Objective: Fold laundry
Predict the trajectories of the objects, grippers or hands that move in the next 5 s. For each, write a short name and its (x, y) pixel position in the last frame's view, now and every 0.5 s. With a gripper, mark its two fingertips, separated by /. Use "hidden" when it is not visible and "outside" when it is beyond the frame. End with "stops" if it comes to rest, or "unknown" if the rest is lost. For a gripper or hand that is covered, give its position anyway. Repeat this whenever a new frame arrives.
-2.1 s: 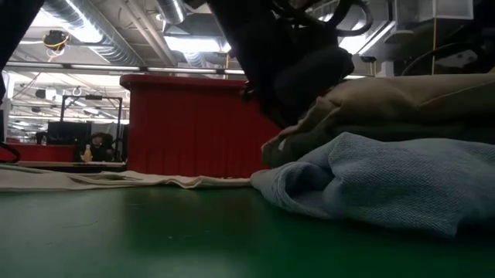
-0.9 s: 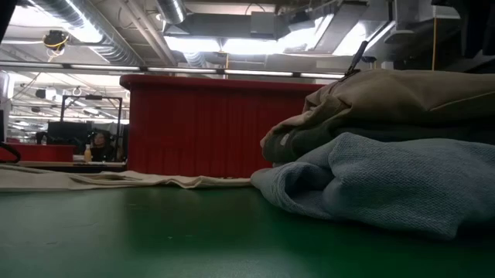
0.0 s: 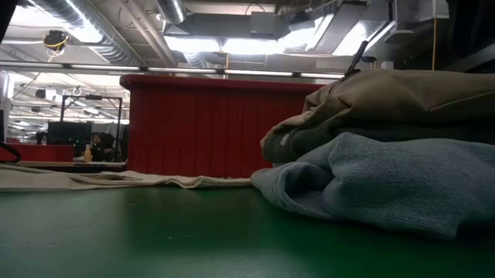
robot's right gripper: (483, 44)/(462, 47) (368, 21)/(363, 19) (308, 52)/(310, 50) (296, 81)/(302, 82) (290, 121)/(297, 121) (287, 135)/(294, 135) (286, 155)/(294, 154) (289, 155)/(290, 155) (288, 155)/(290, 155) (270, 128)/(270, 128) (258, 68)/(258, 68)

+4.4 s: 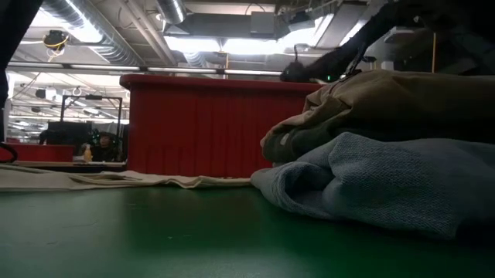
pink shirt: hidden hidden hidden (300, 57) (309, 55) (318, 52) (323, 50) (316, 49) (301, 45) (265, 30) (262, 20)
robot's left gripper: outside outside (271, 4)/(273, 4) (252, 33)/(253, 34) (246, 61)/(248, 61) (260, 77)/(266, 75) (269, 85)/(275, 85) (274, 84)/(275, 84) (255, 19)/(255, 19) outside outside
robot's right gripper: (274, 139)/(274, 139) (259, 81)/(259, 81) (276, 21)/(276, 21) outside outside outside outside outside outside outside outside

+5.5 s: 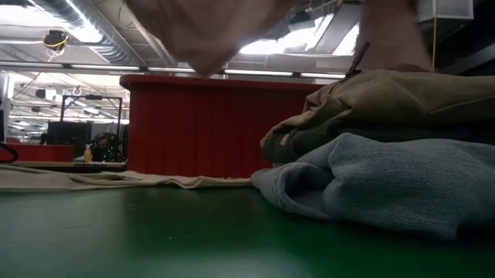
pink shirt: (278, 23) (324, 52) (351, 72) (348, 78) (346, 79) (344, 80) (344, 80) (344, 80) (332, 79) (298, 84) (265, 100)
robot's left gripper: outside outside outside outside (218, 44)/(220, 42) (213, 84)/(214, 82) (220, 86)/(223, 82) (228, 116)/(233, 115) (198, 104)/(198, 104) (187, 44)/(187, 44) (187, 38)/(187, 38)
robot's right gripper: outside outside outside outside outside outside outside outside outside outside (349, 9)/(349, 9)

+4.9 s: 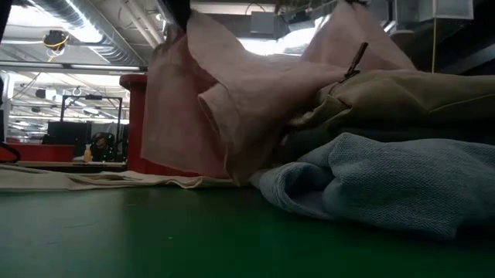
pink shirt: (267, 97) (259, 114) (259, 145) (259, 145) (259, 145) (259, 145) (259, 145) (259, 146) (259, 147) (254, 149) (254, 149)
robot's left gripper: (187, 33)/(187, 33) (185, 54)/(186, 54) (184, 56)/(189, 57) (195, 51)/(200, 49) (198, 47)/(204, 45) (212, 43)/(219, 39) (252, 32)/(262, 20) (264, 88)/(279, 76) (273, 131)/(291, 128) (242, 141)/(252, 144) (248, 142)/(248, 142)
robot's right gripper: (344, 3)/(344, 3) (346, 16)/(345, 16) (359, 22)/(355, 27) (417, 1)/(402, 21) (406, 93)/(397, 96) (388, 116)/(382, 117) (385, 81)/(384, 81) (381, 56)/(381, 56) (382, 55)/(382, 56) (384, 54)/(384, 54) (388, 53)/(388, 53)

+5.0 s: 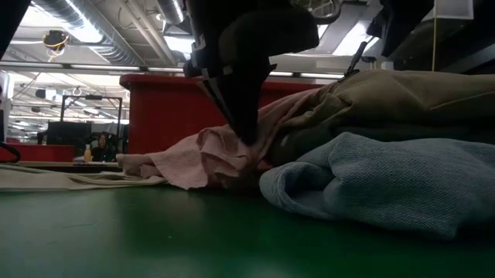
pink shirt: (254, 149) (254, 149) (254, 148) (267, 118) (267, 81) (246, 78) (224, 85) (225, 98) (244, 116) stops
robot's left gripper: (248, 142)/(248, 142) (250, 142)/(250, 142) (246, 142)/(246, 142) (190, 88)/(190, 88) outside outside outside outside outside outside (24, 134)/(28, 136)
robot's right gripper: (388, 53)/(388, 53) (402, 88)/(392, 93) (392, 119)/(390, 119) (431, 64)/(430, 64) outside outside outside outside outside outside outside

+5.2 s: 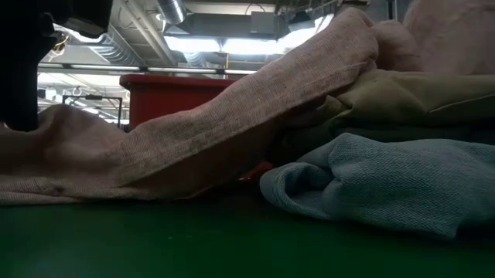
pink shirt: (244, 118) (246, 119) (246, 120) (246, 120) (246, 120) (246, 120) (246, 120) (246, 120) (247, 120) (251, 117) (255, 114)
robot's left gripper: (25, 135)/(28, 136) (40, 133)/(44, 134) (42, 133)/(46, 134) (42, 133)/(46, 134) (64, 129)/(70, 128) (65, 129)/(71, 128) (65, 129)/(71, 128) (70, 128)/(76, 127) (70, 128)/(76, 127) (70, 128)/(76, 127) (76, 126)/(82, 125)
robot's right gripper: outside (464, 24)/(463, 25) (466, 20)/(452, 25) outside outside outside outside outside outside outside outside

